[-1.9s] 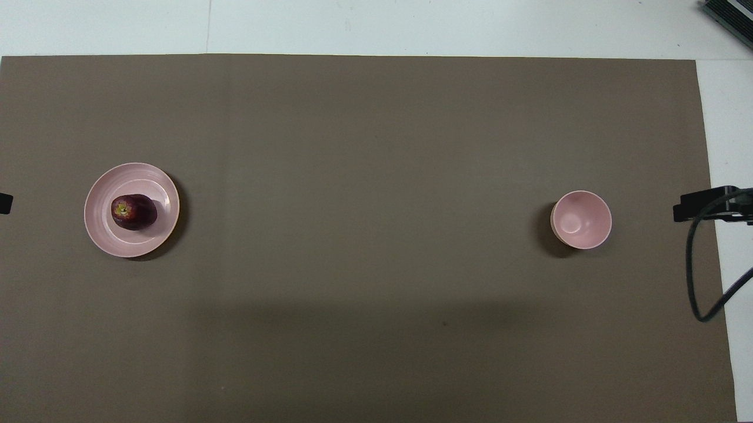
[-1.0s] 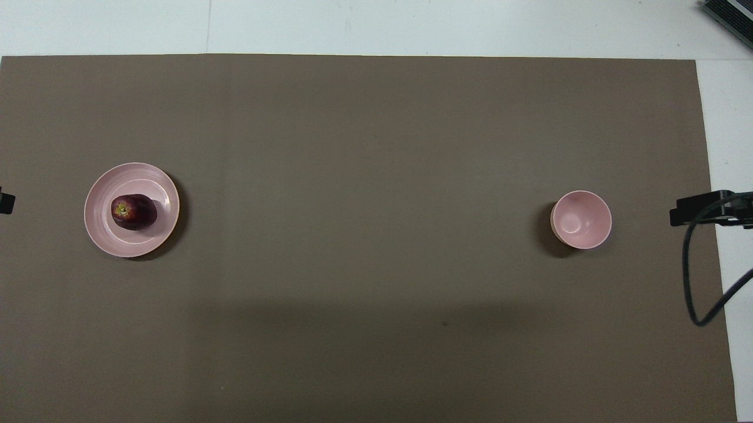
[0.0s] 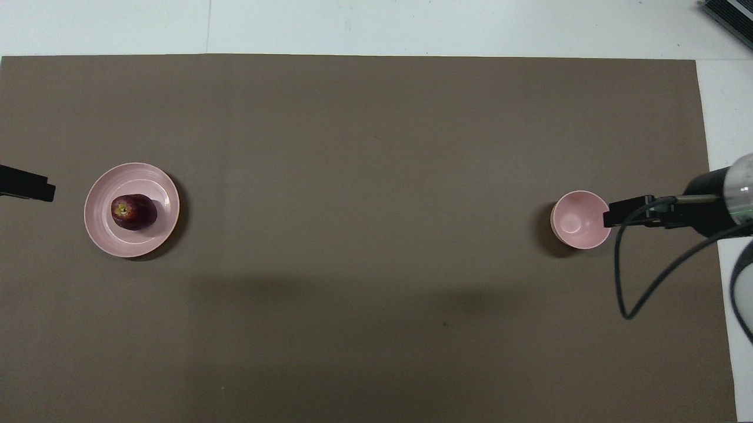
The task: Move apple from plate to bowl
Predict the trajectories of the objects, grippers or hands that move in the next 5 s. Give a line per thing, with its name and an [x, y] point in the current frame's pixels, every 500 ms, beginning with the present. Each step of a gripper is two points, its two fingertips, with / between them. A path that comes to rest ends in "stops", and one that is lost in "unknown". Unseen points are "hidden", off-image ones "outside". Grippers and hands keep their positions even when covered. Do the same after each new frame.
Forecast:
dark red apple: [134, 211] [134, 211] [134, 211] [134, 211] [131, 211] [132, 198] [186, 190] [229, 196] [269, 202] [285, 201] [293, 202]
robot's left gripper: [47, 192]/outside [103, 193]/[47, 186] [124, 205]/[76, 198] [146, 208]/[104, 203] [142, 208]/[113, 204] [141, 196]/[112, 193] [193, 182]/[171, 183] [249, 187]/[229, 188] [279, 194]/[260, 195] [293, 189]/[272, 190] [302, 194]/[281, 195]
robot's right gripper: [658, 221]/[602, 220] [520, 238]/[474, 224] [460, 247]/[427, 213] [399, 250]/[381, 205] [387, 250]/[373, 203] [365, 227]/[363, 174] [324, 229]/[331, 177] [296, 227]/[304, 177] [283, 228]/[290, 178] [288, 228]/[295, 179] [297, 222]/[305, 173]

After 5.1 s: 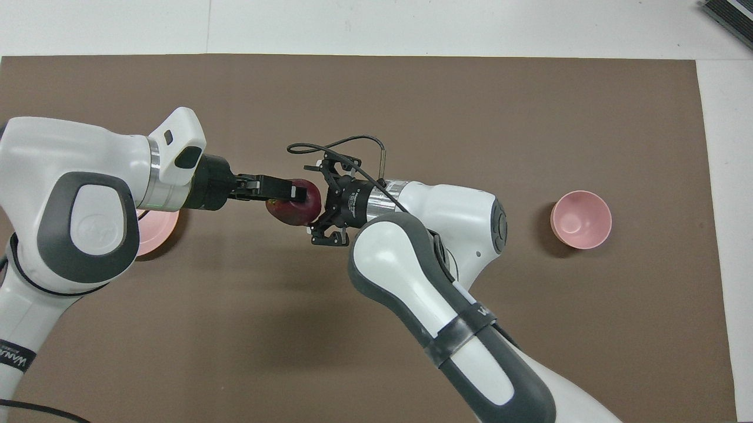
dark red apple: [294, 202] [293, 197] [299, 197] [299, 197] [302, 196] [303, 193] [323, 198] [383, 215] [484, 221] [576, 220] [583, 221]
robot's left gripper: [302, 193]/[281, 194] [302, 189]/[280, 190] [308, 189]/[286, 191] [308, 189]/[286, 191] [312, 190]/[285, 193] [309, 193]/[273, 196] [262, 190]/[222, 187] [226, 194]/[180, 185] [199, 188]/[147, 171] [138, 170]/[74, 152] [123, 171]/[57, 154]
robot's right gripper: [299, 220]/[307, 171] [293, 221]/[299, 169] [287, 218]/[292, 176] [287, 218]/[292, 176] [289, 214]/[294, 174] [290, 212]/[296, 172] [301, 213]/[302, 174] [369, 226]/[347, 196] [500, 227]/[464, 213] [602, 220]/[567, 216] [596, 219]/[564, 216]

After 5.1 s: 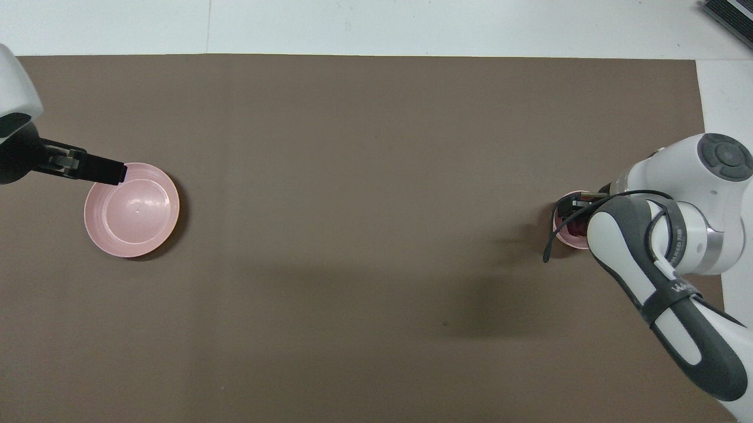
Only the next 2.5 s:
robot's left gripper: [119, 171]/[53, 155] [105, 179]/[37, 164] [92, 193]/[23, 179] [84, 203]/[14, 189] [71, 202]/[1, 190] [73, 203]/[2, 191]
robot's right gripper: [595, 220]/[563, 216] [599, 221]/[558, 216] [637, 202]/[588, 197] [752, 232]/[683, 225] [748, 238]/[679, 233] [748, 237]/[679, 232]

